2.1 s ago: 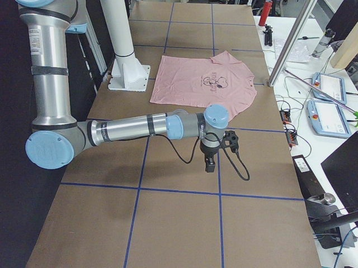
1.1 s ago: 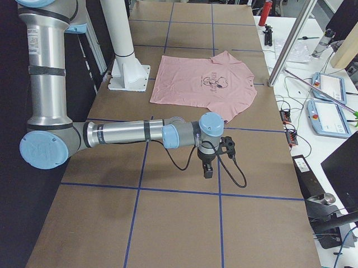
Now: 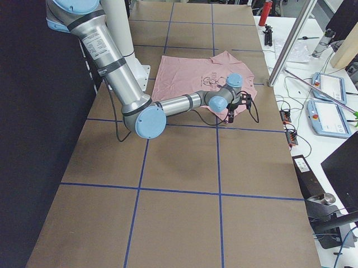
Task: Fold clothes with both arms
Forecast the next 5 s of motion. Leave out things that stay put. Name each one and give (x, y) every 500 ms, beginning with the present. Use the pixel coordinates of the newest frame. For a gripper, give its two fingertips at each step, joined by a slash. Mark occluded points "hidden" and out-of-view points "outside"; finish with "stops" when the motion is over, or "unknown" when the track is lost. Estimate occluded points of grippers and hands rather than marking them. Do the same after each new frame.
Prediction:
robot's left gripper: (211, 1)/(209, 4) (210, 2)/(208, 5) (210, 2)/(208, 5) (210, 2)/(208, 5) (210, 2)/(208, 5) (210, 3)/(207, 5) (209, 2)/(206, 4) (207, 1)/(204, 4) (207, 1)/(204, 3) (209, 6)/(206, 8) (215, 26)/(214, 30)
robot's right gripper: (230, 111)/(230, 122) (233, 113)/(232, 121) (231, 115)/(230, 123) (229, 116)/(228, 124) (228, 117)/(227, 125) (226, 121)/(226, 122) (227, 112)/(227, 113) (228, 99)/(228, 99) (227, 95)/(227, 95) (228, 86)/(228, 94) (221, 81)/(221, 92)

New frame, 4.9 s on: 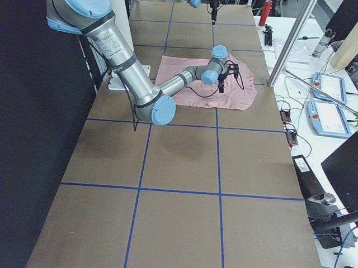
robot's left gripper: (215, 23)/(213, 27) (221, 43)/(221, 48) (224, 51)/(224, 55) (226, 53)/(226, 54) (229, 52)/(229, 52) (227, 60)/(227, 60) (228, 65)/(228, 65) (231, 65)/(231, 65) (230, 63)/(231, 66) (218, 58)/(218, 61) (209, 55)/(209, 57)
robot's right gripper: (222, 81)/(222, 93) (216, 80)/(216, 92) (214, 84)/(214, 96) (214, 84)/(214, 96) (214, 85)/(214, 97) (214, 85)/(213, 97) (213, 86)/(212, 98) (212, 86)/(212, 98) (212, 86)/(211, 98) (198, 78)/(195, 89) (171, 81)/(165, 91)

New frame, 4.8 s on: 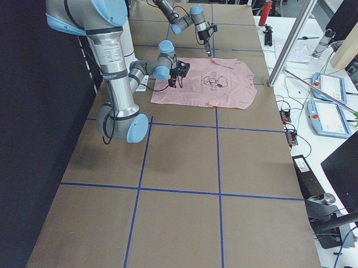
robot's left gripper: (210, 55)/(210, 58) (208, 55)/(208, 58) (208, 55)/(208, 57) (208, 55)/(208, 57) (208, 55)/(208, 57) (200, 53)/(200, 55) (175, 50)/(176, 53) (163, 53)/(165, 56) (159, 55)/(161, 58) (160, 56)/(161, 59) (162, 56)/(163, 59)
robot's right gripper: (181, 77)/(176, 88) (162, 90)/(155, 99) (158, 94)/(151, 102) (157, 97)/(151, 103) (155, 99)/(153, 102) (154, 95)/(154, 95) stops

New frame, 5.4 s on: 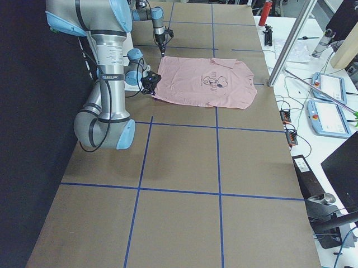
pink t-shirt: (204, 82) (203, 82) (201, 81) (199, 81) (206, 81) (215, 81) (216, 82) stops
robot's left gripper: (163, 58)/(163, 58) (163, 57)/(163, 57) (159, 52)/(159, 52) (159, 47)/(159, 47) (180, 43)/(181, 43) (206, 42)/(206, 42) (215, 44)/(215, 44) (215, 42)/(215, 42) (209, 34)/(209, 34) (207, 32)/(207, 32) (210, 37)/(210, 37)
robot's right gripper: (155, 95)/(154, 95) (154, 94)/(154, 95) (149, 93)/(149, 93) (152, 87)/(152, 88) (173, 85)/(173, 85) (200, 86)/(200, 86) (220, 91)/(220, 91) (218, 86)/(217, 87) (210, 82)/(210, 82) (212, 81)/(211, 81) (217, 86)/(217, 86)

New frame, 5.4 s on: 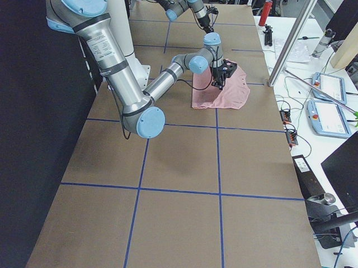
robot's left gripper: (213, 41)/(213, 41) (220, 47)/(220, 47) (225, 50)/(225, 50) (231, 51)/(231, 52) (231, 53)/(231, 53) (231, 54)/(231, 54) (230, 54)/(231, 54) (229, 53)/(230, 53) (228, 52)/(229, 52) stops
robot's right gripper: (222, 89)/(221, 90) (229, 93)/(229, 93) (235, 100)/(234, 100) (236, 103)/(235, 103) (236, 102)/(236, 102) (237, 103)/(237, 103) (239, 103)/(238, 105) (235, 96)/(230, 103) (212, 95)/(205, 105) (202, 101)/(195, 110) (200, 103)/(196, 108)

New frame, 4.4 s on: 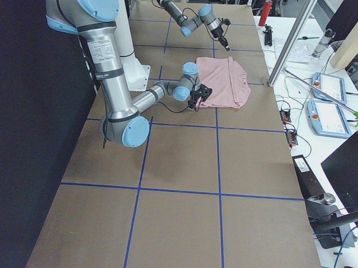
pink t-shirt: (222, 83) (222, 83) (222, 83) (222, 83) (220, 83) (206, 87) (191, 92) (184, 94) stops
robot's left gripper: (228, 51)/(229, 52) (228, 50)/(229, 50) (228, 49)/(229, 49) (227, 49)/(228, 49) (227, 49)/(228, 49) (226, 49)/(227, 49) (221, 50)/(222, 50) (195, 55)/(197, 55) (181, 63)/(183, 64) (184, 65)/(186, 67) (186, 67)/(188, 69)
robot's right gripper: (203, 100)/(195, 109) (201, 103)/(196, 109) (199, 103)/(194, 108) (196, 104)/(196, 105) (192, 99)/(192, 99) (162, 90)/(162, 90) (141, 84)/(138, 86) (172, 76)/(161, 85) (201, 82)/(190, 93) (209, 83)/(198, 95) (209, 84)/(198, 96)

